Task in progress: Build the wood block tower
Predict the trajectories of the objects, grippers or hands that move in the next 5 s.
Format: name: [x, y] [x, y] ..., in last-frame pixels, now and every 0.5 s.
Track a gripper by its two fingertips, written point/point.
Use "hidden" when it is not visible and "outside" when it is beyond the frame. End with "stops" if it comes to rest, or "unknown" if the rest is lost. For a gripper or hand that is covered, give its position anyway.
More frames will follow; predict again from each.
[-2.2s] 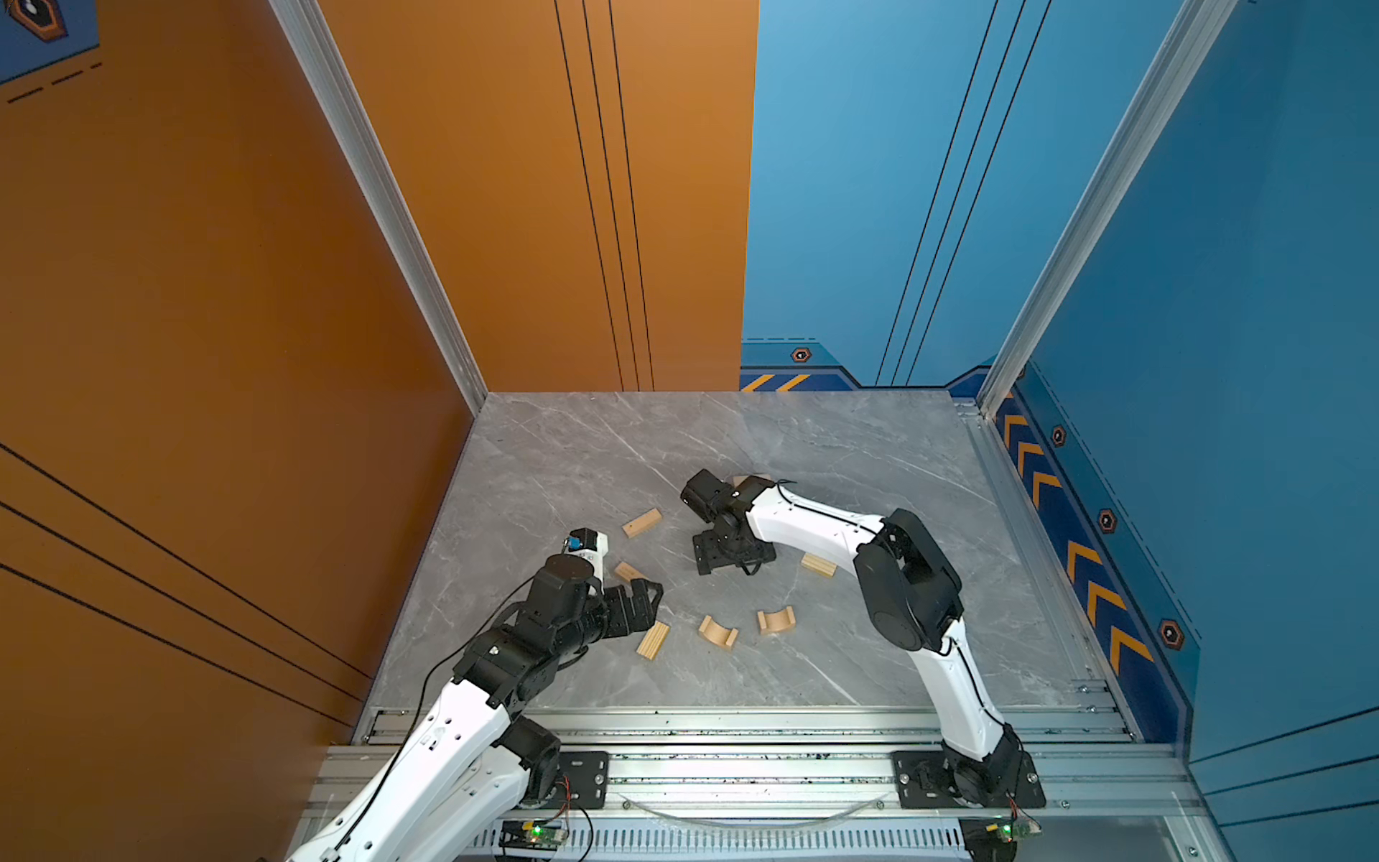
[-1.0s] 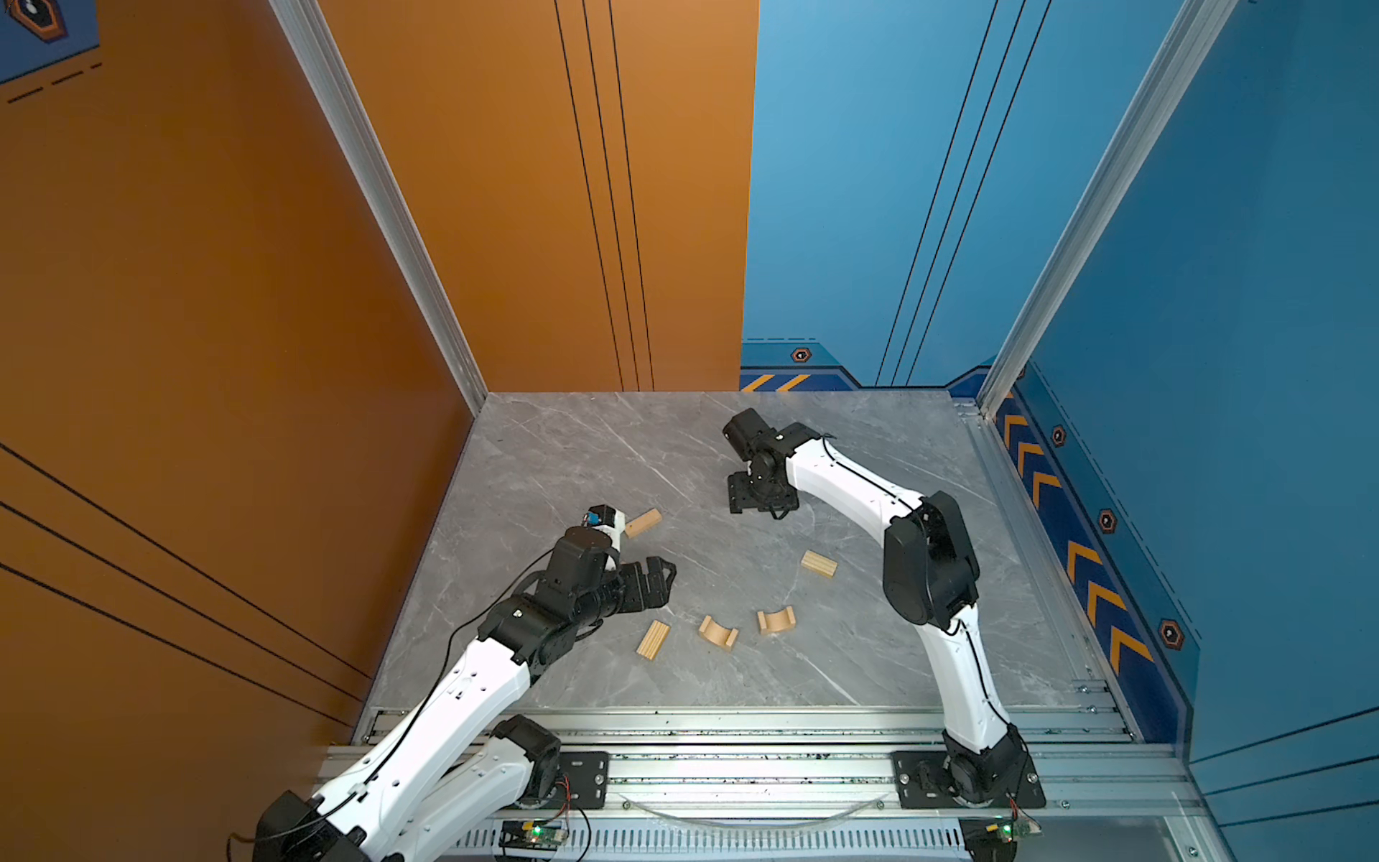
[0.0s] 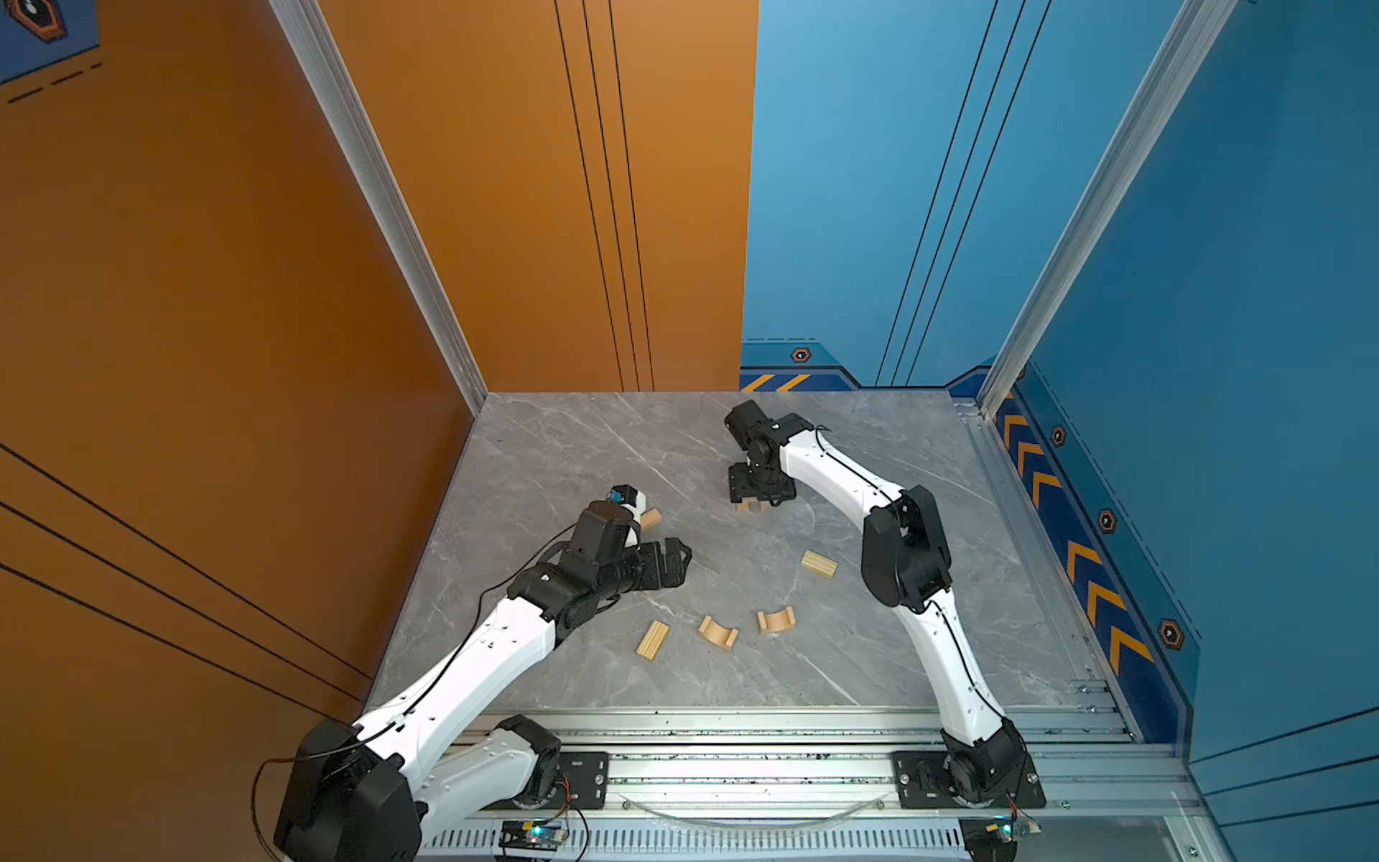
robot's left gripper: [641, 557]/[691, 554] [642, 556]/[691, 554] [641, 555]/[691, 553] [641, 554]/[690, 552] [639, 554]/[689, 552] [637, 554]/[687, 552] [643, 567]/[694, 574] [651, 624]/[704, 642] [654, 647]/[709, 666] stops
robot's right gripper: [739, 497]/[775, 495] [738, 501]/[773, 499] [738, 500]/[773, 498] [738, 501]/[773, 499] [732, 500]/[775, 498] [729, 501]/[772, 497] [726, 503]/[772, 495] [739, 560]/[786, 544] [759, 612]/[806, 592] [750, 628]/[795, 604] [759, 638]/[803, 612]

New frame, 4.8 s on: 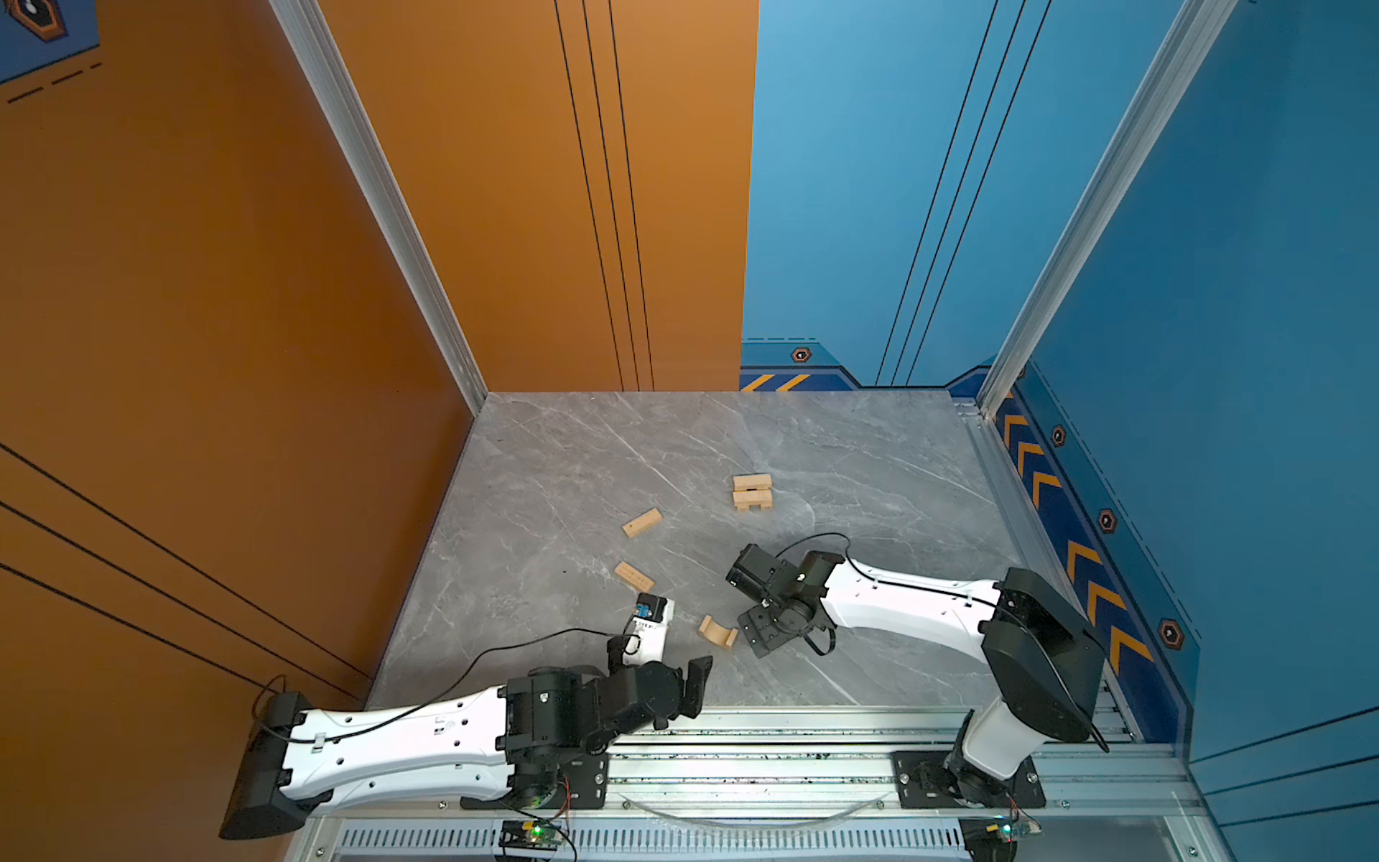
arch-shaped wood block: hidden hidden hidden [791, 614] [794, 611] [794, 611] hidden hidden [789, 618] [787, 604] [778, 567]
robot's left gripper: [655, 644]/[711, 662] [654, 642]/[709, 660] [652, 640]/[708, 657] [648, 635]/[704, 650] [646, 632]/[702, 648] [646, 632]/[702, 647] [645, 632]/[700, 647] [641, 632]/[695, 647] [640, 632]/[694, 646] [635, 629]/[690, 643] [624, 619]/[679, 626]
robot's right gripper: [756, 636]/[800, 611] [763, 630]/[806, 607] [769, 623]/[812, 602] [770, 609]/[812, 592] [771, 604]/[813, 588] [767, 607]/[807, 594] [768, 624]/[804, 611] [776, 617]/[800, 609] [776, 614]/[792, 609] [780, 607]/[796, 602] [766, 566]/[781, 562]

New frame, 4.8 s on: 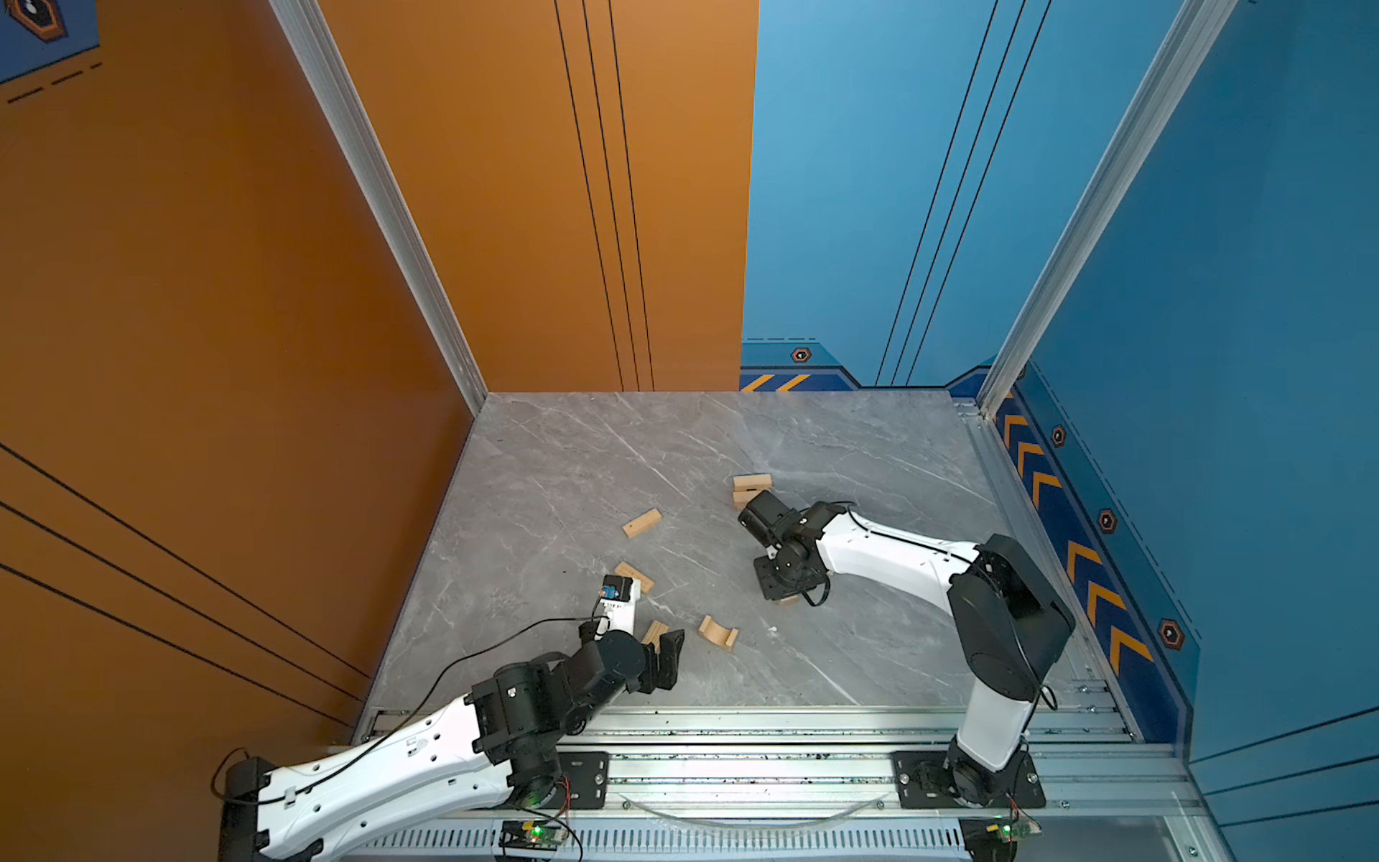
arch-shaped wood block: [786, 593] [769, 537] [751, 506] [744, 493] stops
robot's left gripper: [627, 625]/[683, 636] [626, 604]/[680, 607] [643, 576]/[694, 578] [647, 574]/[697, 575] [645, 570]/[695, 570] [644, 568]/[693, 567] stops
robot's right gripper: [773, 589]/[789, 584] [756, 534]/[772, 530] [736, 500]/[750, 497] [735, 491]/[749, 489] [734, 486]/[749, 484] [734, 490]/[748, 488] [736, 486]/[751, 484] [735, 484]/[750, 482] [732, 487]/[752, 485] [729, 484]/[754, 481] [730, 463]/[761, 462]

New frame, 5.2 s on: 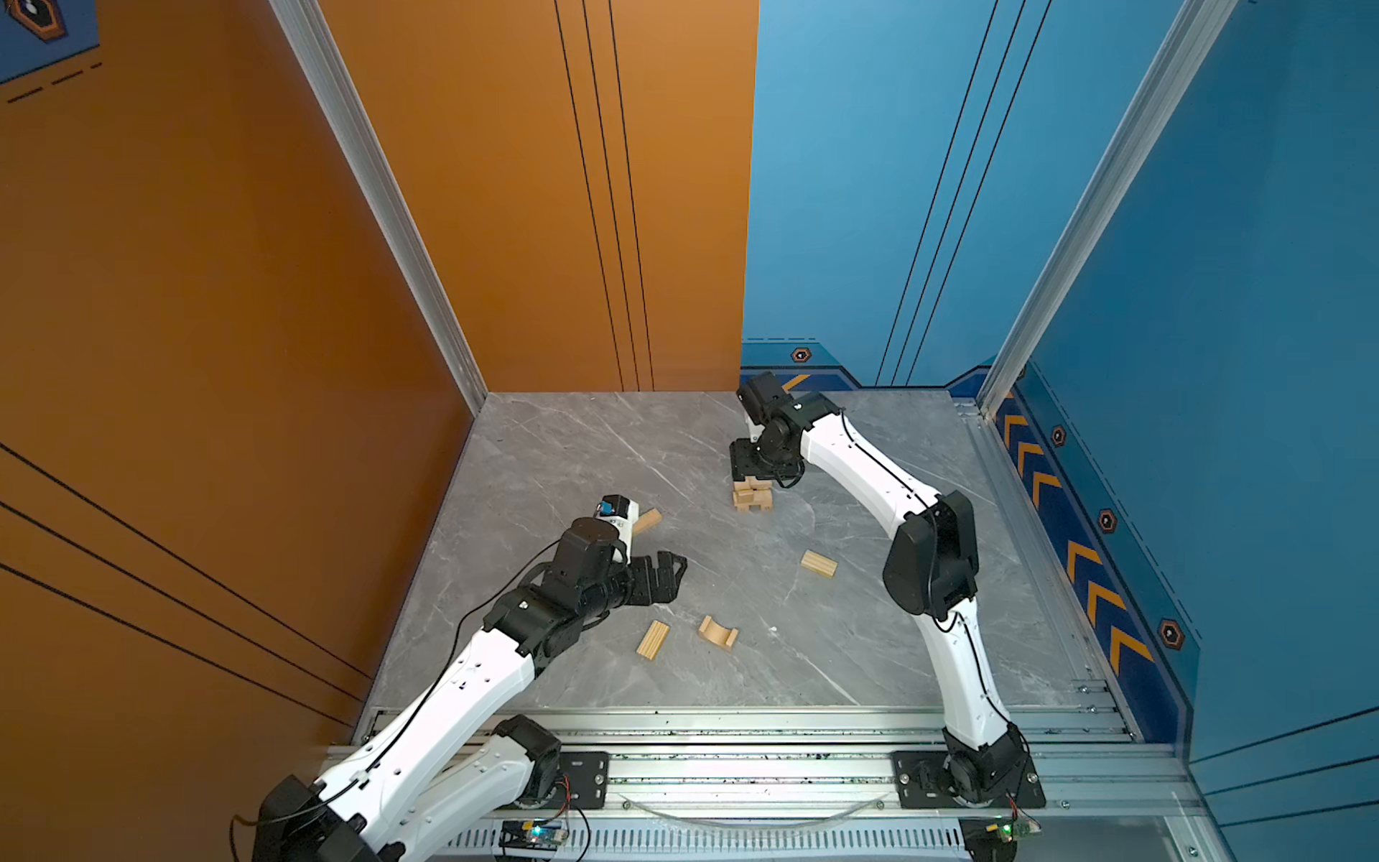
robot's left gripper: [636, 563]/[685, 563] [629, 566]/[680, 567] [628, 568]/[679, 568] [627, 567]/[678, 567] [626, 566]/[678, 567] [626, 567]/[677, 568] [631, 580]/[684, 584] [627, 635]/[682, 646] [627, 654]/[684, 668] [613, 660]/[669, 670] [612, 658]/[667, 668]
robot's right gripper: [734, 474]/[767, 474] [724, 482]/[762, 483] [722, 494]/[759, 495] [718, 495]/[756, 497] [715, 494]/[752, 496] [714, 494]/[753, 496] [717, 492]/[760, 486] [760, 590]/[789, 578] [732, 624]/[760, 608] [702, 643]/[730, 624] [712, 635]/[731, 623]

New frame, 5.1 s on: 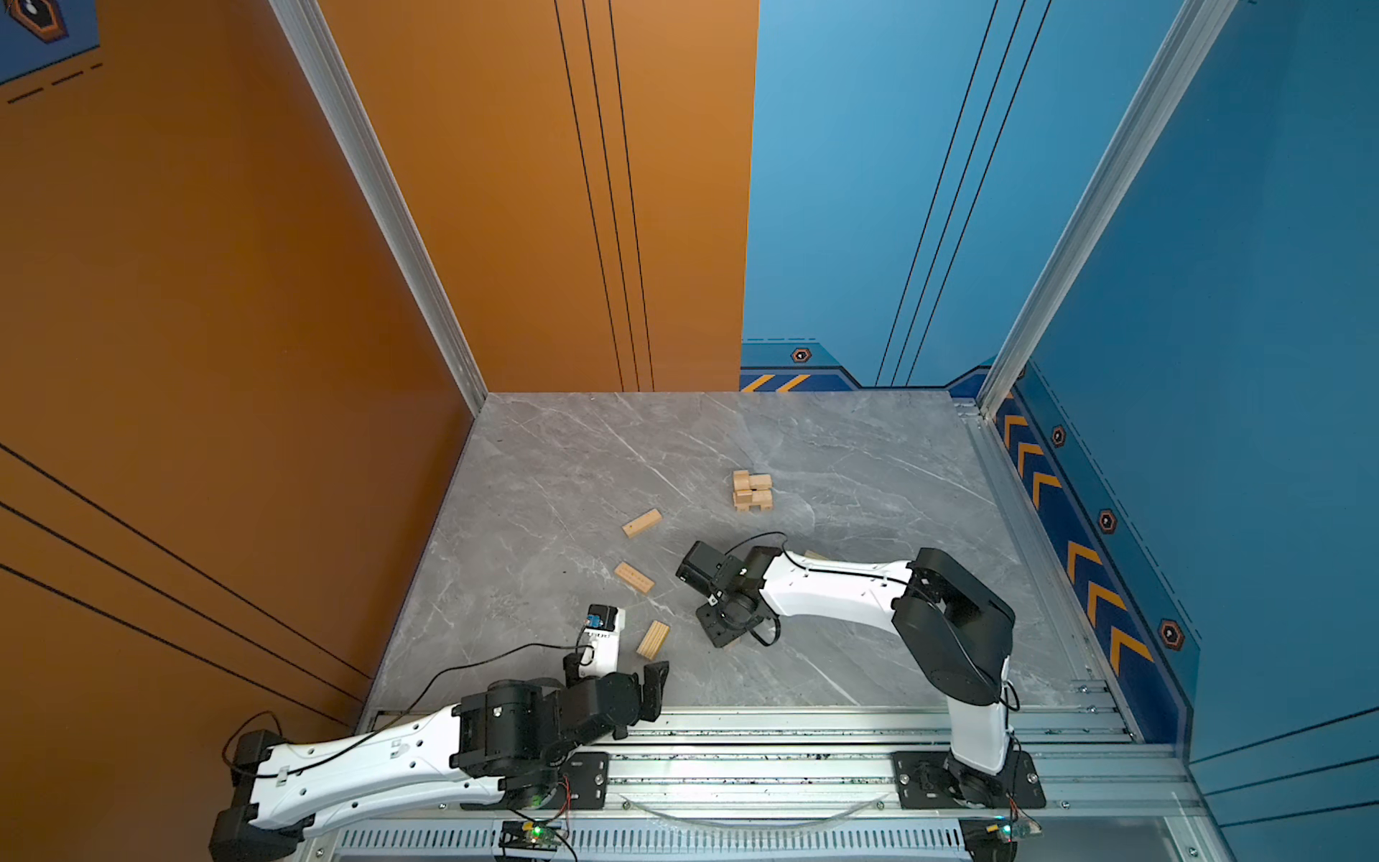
robot's left gripper: [612, 658]/[667, 668] [610, 644]/[666, 651] [622, 639]/[677, 648] [622, 626]/[677, 633] [646, 601]/[700, 608] [664, 577]/[716, 584] [643, 553]/[696, 555] [636, 549]/[688, 549] stops
robot's right gripper: [715, 631]/[733, 620] [736, 614]/[760, 603] [743, 617]/[758, 611] [759, 609]/[774, 604] [777, 589]/[792, 587] [781, 544]/[796, 543] [770, 489]/[784, 489] [758, 480]/[772, 480] stops

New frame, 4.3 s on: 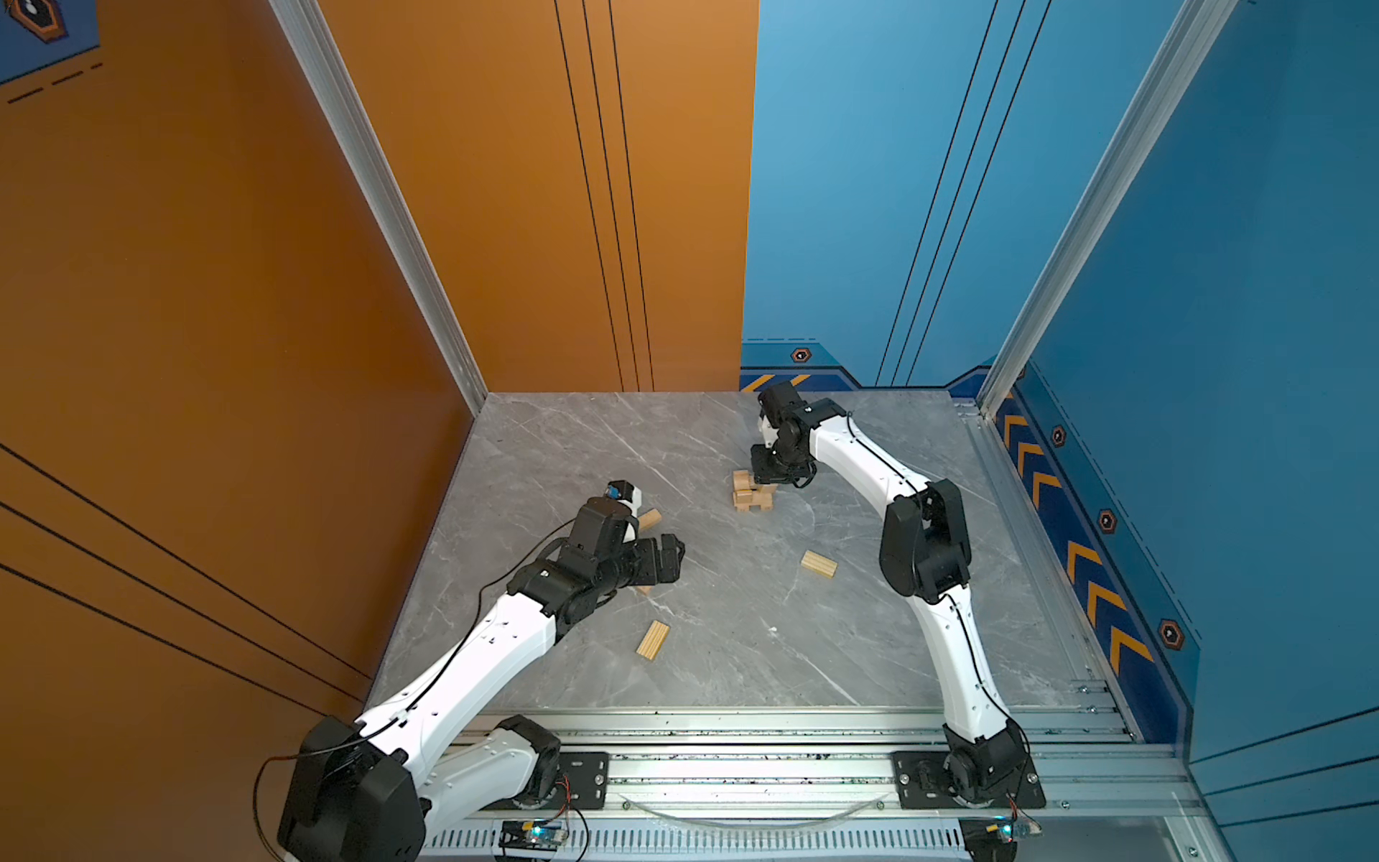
robot's left gripper: [632, 550]/[683, 548] [632, 549]/[682, 547] [632, 551]/[683, 549] [632, 551]/[682, 549] [632, 550]/[682, 548] [630, 547]/[681, 545] [626, 546]/[676, 544] [658, 580]/[710, 590] [692, 620]/[745, 646] [696, 616]/[751, 642] [666, 570]/[718, 574]
robot's right gripper: [757, 480]/[771, 479] [756, 480]/[770, 480] [754, 483]/[769, 483] [752, 483]/[771, 483] [751, 481]/[773, 481] [741, 476]/[773, 479] [751, 465]/[786, 470] [780, 515]/[825, 521] [798, 565]/[853, 566] [817, 571]/[872, 578] [787, 556]/[836, 565]

